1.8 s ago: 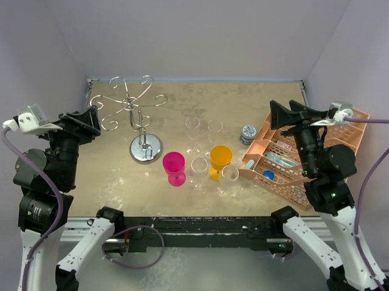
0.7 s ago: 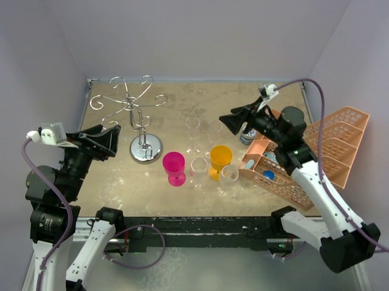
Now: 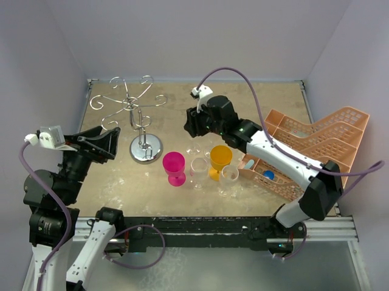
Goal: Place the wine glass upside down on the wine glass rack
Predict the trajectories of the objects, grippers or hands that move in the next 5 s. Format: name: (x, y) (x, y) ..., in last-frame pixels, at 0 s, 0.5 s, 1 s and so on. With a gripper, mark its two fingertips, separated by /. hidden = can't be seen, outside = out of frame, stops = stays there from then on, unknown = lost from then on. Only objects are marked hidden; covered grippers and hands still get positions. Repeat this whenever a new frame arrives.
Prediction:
clear champagne flute: (193, 133) (193, 133) (190, 131) (198, 115) (214, 94) (206, 86) (192, 87) (187, 92) (181, 97) (177, 95) (174, 104)
robot's left gripper: (102, 125)/(117, 126) (100, 126)/(116, 128) (101, 128)/(117, 129) (100, 123)/(115, 123) (118, 91)/(123, 90) (139, 85)/(139, 79) (154, 83)/(152, 76) (159, 80)/(157, 74) (151, 74)/(150, 73) stops
robot's right gripper: (185, 126)/(194, 122) (184, 125)/(190, 122) (187, 126)/(187, 126) (194, 114)/(194, 114) (225, 96)/(225, 96) (227, 92)/(227, 91) (211, 95)/(211, 95) (207, 101)/(207, 101) (197, 110)/(197, 110) (198, 124)/(201, 116) (208, 118)/(219, 112)

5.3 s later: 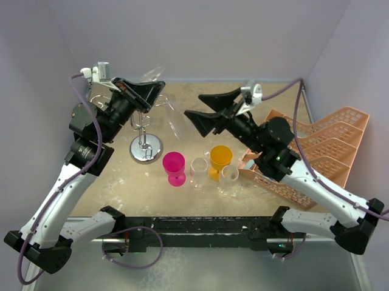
clear champagne flute: (172, 113) (174, 123) (172, 128) (171, 130) (172, 130) (177, 123) (172, 121) (174, 115) (167, 116) (160, 118) (156, 120)
robot's left gripper: (162, 82)/(162, 82) (169, 94)/(170, 94) (171, 101)/(172, 101) (171, 105)/(171, 105) (164, 107)/(169, 112) (124, 110)/(138, 115) (102, 113)/(117, 113) (104, 112)/(119, 112) stops
robot's right gripper: (186, 110)/(198, 96) (168, 121)/(175, 109) (163, 117)/(168, 109) (162, 117)/(164, 113) (165, 115)/(165, 115) (172, 108)/(173, 108) (168, 108)/(168, 108) (170, 103)/(171, 103) (163, 104)/(163, 104) (155, 106)/(155, 106) (151, 110)/(152, 109)

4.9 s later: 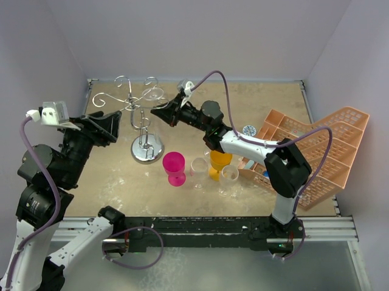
clear champagne flute: (156, 119) (159, 120) (164, 117) stops
robot's left gripper: (104, 110)/(119, 110) (105, 110)/(120, 110) (105, 110)/(121, 110) (106, 110)/(121, 109) (107, 110)/(122, 110) (108, 111)/(125, 111) (106, 119)/(123, 119) (109, 131)/(124, 128) (107, 135)/(122, 133) (110, 131)/(124, 128) (111, 125)/(125, 122)
robot's right gripper: (152, 109)/(152, 109) (156, 113)/(156, 112) (161, 105)/(161, 105) (159, 105)/(159, 105) (155, 111)/(160, 106) (161, 113)/(171, 103) (189, 110)/(201, 105) (203, 126)/(216, 124) (200, 124)/(211, 121) (202, 129)/(210, 127) (205, 126)/(206, 126)

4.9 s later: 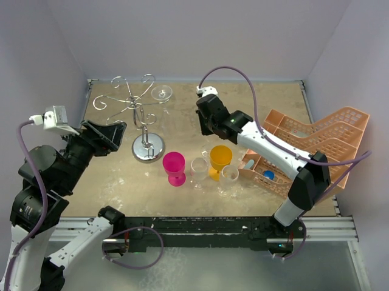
clear champagne flute: (210, 135) (216, 121) (226, 98) (222, 85) (214, 85) (205, 90) (201, 92) (196, 84) (185, 106) (169, 121) (165, 129)
robot's left gripper: (110, 125)/(125, 122) (125, 114)/(135, 112) (160, 91)/(166, 85) (166, 85)/(167, 75) (189, 77)/(191, 67) (177, 69)/(177, 63) (172, 65)/(172, 64) (167, 53)/(167, 52) (165, 68)/(166, 67) (162, 86)/(163, 86) (161, 94)/(162, 94)
robot's right gripper: (204, 126)/(206, 126) (216, 115)/(217, 115) (240, 95)/(241, 95) (242, 90)/(243, 90) (237, 89)/(238, 88) (226, 97)/(226, 97) (220, 103)/(220, 103) (222, 110)/(220, 107) (221, 128)/(226, 120) (186, 113)/(194, 99) (169, 121)/(173, 107)

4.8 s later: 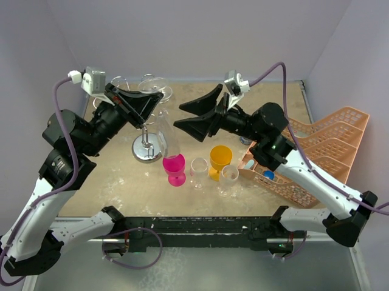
clear champagne flute: (164, 127) (167, 133) (168, 134) (174, 131) (178, 125) (172, 126) (163, 127) (157, 128) (154, 131) (151, 135) (152, 137)
robot's left gripper: (160, 92)/(160, 92) (166, 100)/(167, 100) (168, 104)/(169, 105) (150, 103)/(162, 110) (122, 111)/(136, 115) (95, 118)/(109, 117) stops
robot's right gripper: (175, 121)/(179, 106) (161, 121)/(163, 112) (160, 119)/(160, 119) (172, 115)/(172, 114) (175, 109)/(175, 109) (166, 114)/(166, 113) (158, 117)/(158, 117) (152, 115)/(152, 114) (147, 120)/(147, 120) (141, 124)/(141, 124) (145, 128)/(145, 127)

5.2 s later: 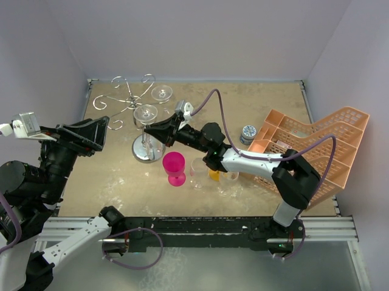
pink wine glass: (174, 168) (174, 168) (174, 168) (174, 168) (174, 168) (174, 168) (174, 168) (174, 168) (170, 171) (156, 163) (153, 138)
robot's left gripper: (93, 117)/(107, 116) (92, 117)/(107, 116) (92, 117)/(107, 116) (91, 118)/(106, 116) (92, 121)/(107, 119) (110, 135)/(124, 133) (107, 140)/(120, 137) (103, 140)/(116, 137) (96, 138)/(109, 134) (94, 133)/(103, 129) (99, 123)/(103, 117)
robot's right gripper: (145, 128)/(145, 127) (148, 122)/(148, 121) (147, 125)/(149, 122) (146, 128)/(151, 121) (160, 129)/(169, 121) (175, 150)/(184, 142) (160, 170)/(169, 164) (162, 170)/(167, 167) (164, 168)/(164, 168) (159, 160)/(159, 160) (168, 138)/(168, 138)

